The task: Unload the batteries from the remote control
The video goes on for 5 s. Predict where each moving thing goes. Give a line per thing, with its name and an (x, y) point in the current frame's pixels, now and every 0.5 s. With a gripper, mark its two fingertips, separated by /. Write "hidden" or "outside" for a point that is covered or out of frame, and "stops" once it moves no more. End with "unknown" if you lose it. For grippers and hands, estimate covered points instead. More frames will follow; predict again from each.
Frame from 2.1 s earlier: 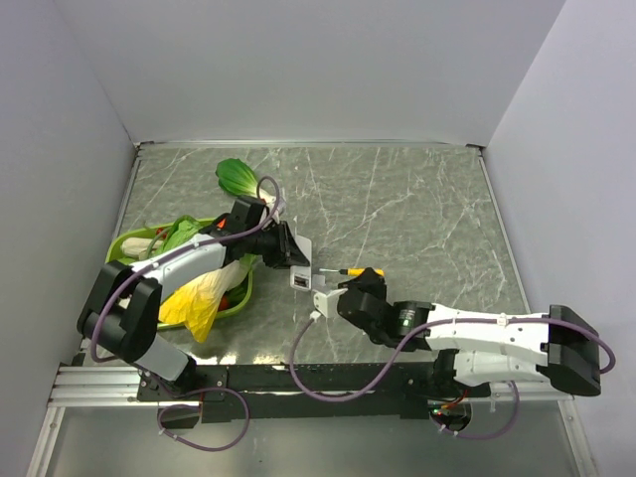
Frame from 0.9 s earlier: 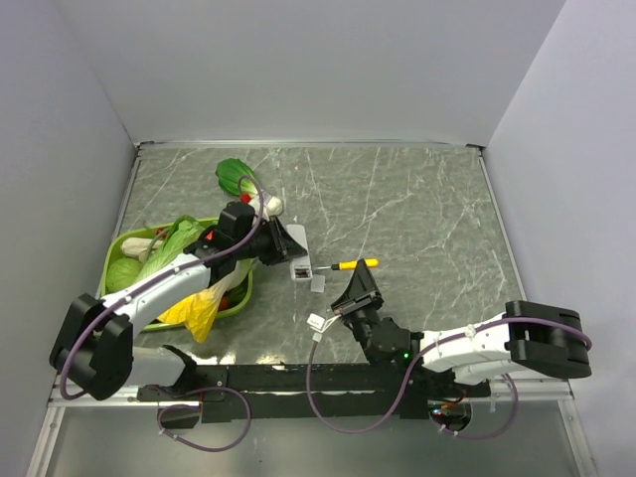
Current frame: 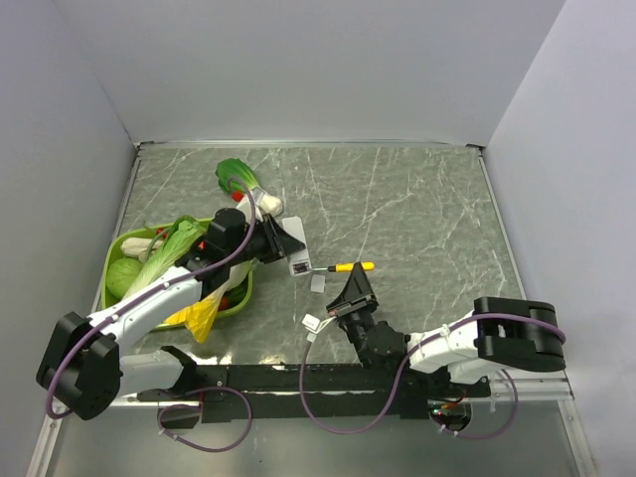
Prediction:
white remote control: (295, 246) (294, 250) (293, 255) (294, 259) stops
yellow-handled screwdriver: (344, 267) (342, 274) (340, 279) stops
robot's left gripper: (300, 246)/(303, 245) (298, 249)/(301, 248) (296, 253)/(300, 252) (298, 259)/(302, 259) stops
robot's right gripper: (356, 265)/(355, 263) (355, 267)/(354, 266) (352, 275)/(350, 274) (351, 275)/(349, 273) (351, 274)/(349, 272) (350, 274)/(348, 272) stops

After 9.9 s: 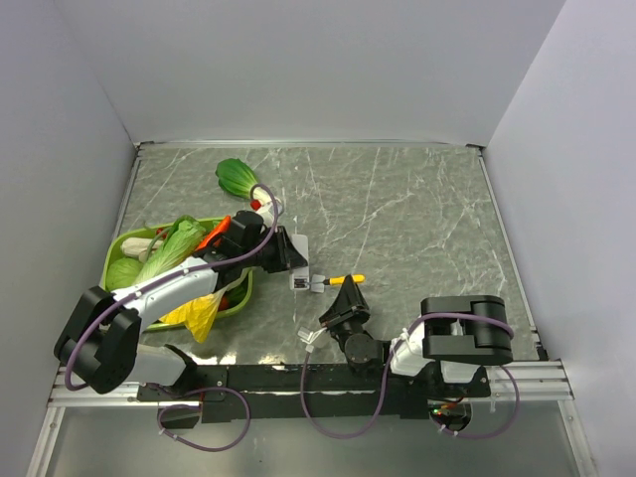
white remote control: (299, 262) (301, 258) (303, 255) (302, 257) (300, 259) (289, 248) stops
yellow-handled screwdriver: (337, 280) (342, 279) (343, 279) (341, 276) (336, 270) (338, 280) (330, 306) (320, 312) (314, 306) stops
robot's left gripper: (303, 263)/(306, 263) (306, 259)/(309, 259) (308, 254)/(311, 253) (306, 259)/(309, 259) (303, 260)/(307, 259) (293, 243)/(296, 242) (289, 247)/(292, 248) (292, 248)/(296, 250) stops
robot's right gripper: (347, 278)/(346, 277) (353, 278)/(351, 276) (357, 279)/(357, 277) (350, 273)/(351, 270) (342, 272)/(344, 268) (341, 291)/(344, 287) (330, 323)/(332, 320) (326, 327)/(328, 325) (319, 318)/(321, 317) stops

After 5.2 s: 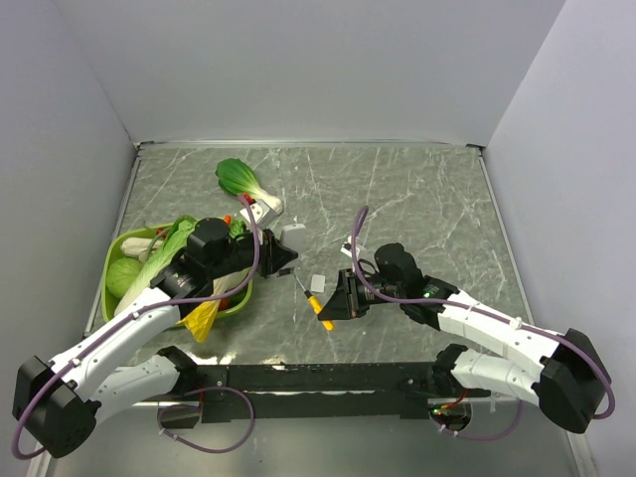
white remote control: (290, 251) (290, 251) (290, 251) (291, 254) (298, 262) (301, 263) stops
yellow-handled screwdriver: (313, 303) (313, 301) (313, 300) (312, 306) (320, 310) (323, 309) (325, 308) (327, 306) (326, 304) stops
robot's left gripper: (294, 250)/(297, 253) (294, 250)/(297, 253) (294, 250)/(297, 253) (296, 255)/(299, 258) (304, 264)/(306, 267) (307, 263)/(309, 267) stops
robot's right gripper: (319, 316)/(321, 315) (318, 314)/(319, 313) (317, 313)/(319, 313) (315, 317)/(317, 317) (326, 322)/(327, 322) (329, 321)/(330, 320) (333, 319)/(334, 318) (334, 316)/(335, 316) (333, 315)/(333, 315) (335, 309)/(335, 308) (337, 306)/(337, 305)

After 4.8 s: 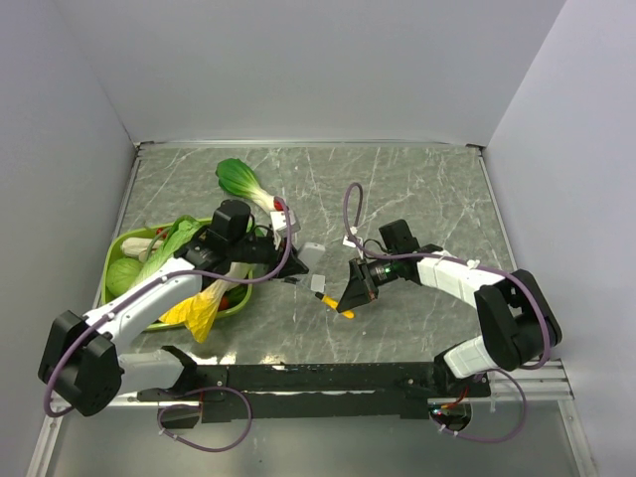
white remote control: (304, 263) (304, 263) (303, 264) (307, 280) (301, 270) (293, 252) (295, 253) (295, 259) (291, 256) (287, 254) (284, 253)
yellow-handled screwdriver: (327, 300) (327, 299) (327, 298) (327, 287) (330, 282) (343, 285) (355, 284) (361, 295) stops
robot's left gripper: (308, 267)/(309, 271) (309, 267)/(310, 272) (309, 269)/(310, 273) (312, 283)/(312, 287) (308, 271)/(309, 274) (294, 249)/(297, 252) (301, 253)/(303, 254) (300, 262)/(303, 262) (295, 255)/(298, 255) (291, 254)/(294, 254) (289, 254)/(292, 254)
robot's right gripper: (336, 307)/(337, 306) (336, 305)/(337, 304) (335, 301)/(336, 300) (334, 286)/(336, 285) (338, 281)/(340, 280) (357, 285)/(360, 284) (363, 288)/(366, 287) (364, 308)/(364, 308) (356, 290)/(372, 287) (363, 308)/(381, 304) (364, 309)/(368, 308)

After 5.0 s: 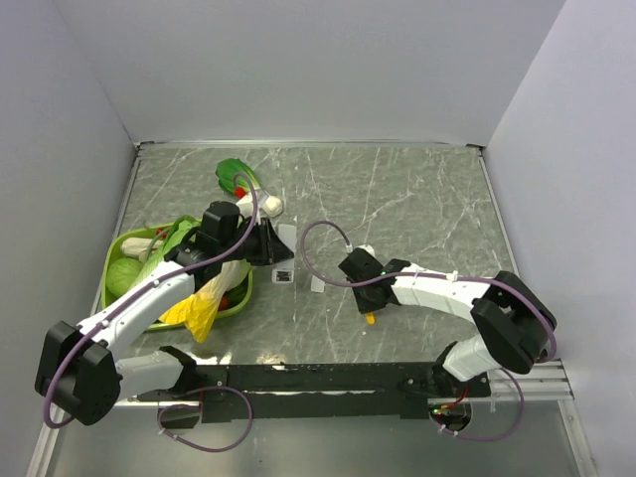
white remote control: (284, 253) (286, 250) (293, 248) (291, 245) (287, 237) stops
yellow-handled screwdriver: (363, 299) (351, 299) (355, 285) (358, 255) (340, 257) (333, 257) stops
robot's left gripper: (289, 254)/(292, 254) (290, 252)/(294, 252) (297, 249)/(300, 249) (296, 247)/(300, 246) (291, 237)/(294, 236) stops
robot's right gripper: (364, 309)/(367, 308) (350, 304)/(352, 302) (357, 291)/(360, 288) (367, 258)/(368, 254) (346, 257)/(346, 255) (341, 254)/(340, 253) (341, 254)/(340, 252) (342, 252)/(341, 251) (343, 249)/(342, 248) (341, 251)/(341, 249) (339, 253)/(338, 252)

